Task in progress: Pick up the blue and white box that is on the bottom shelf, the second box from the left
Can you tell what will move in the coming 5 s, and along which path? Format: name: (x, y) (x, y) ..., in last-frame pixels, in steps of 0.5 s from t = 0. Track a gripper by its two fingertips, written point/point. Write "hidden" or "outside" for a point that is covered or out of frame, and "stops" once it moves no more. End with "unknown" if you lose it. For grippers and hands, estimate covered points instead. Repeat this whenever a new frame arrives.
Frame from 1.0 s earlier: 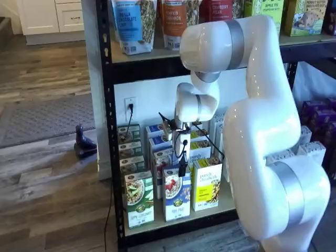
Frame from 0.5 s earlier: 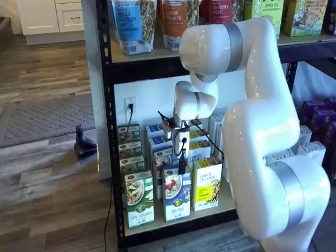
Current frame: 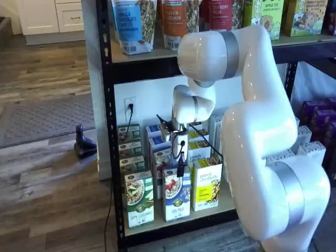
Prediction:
gripper: (180, 176)/(176, 164) (180, 178)/(176, 165) (180, 181)/(176, 166) (181, 183)/(176, 167) (181, 185)/(175, 168) (181, 186)/(176, 171) (180, 186)/(177, 176) stops

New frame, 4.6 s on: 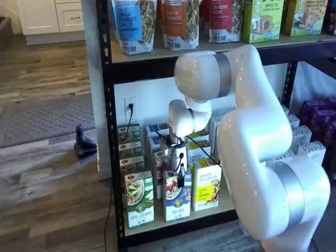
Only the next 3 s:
blue and white Flax Plus box: (177, 194) (178, 194) (178, 194) (179, 192) (180, 190) (183, 188) (187, 188)
gripper: (181, 187)/(178, 178) (181, 187)/(179, 178) (182, 186)/(180, 178) (182, 184)/(180, 176) (183, 182)/(180, 173) (187, 180)/(184, 172) (191, 180)/(187, 171)

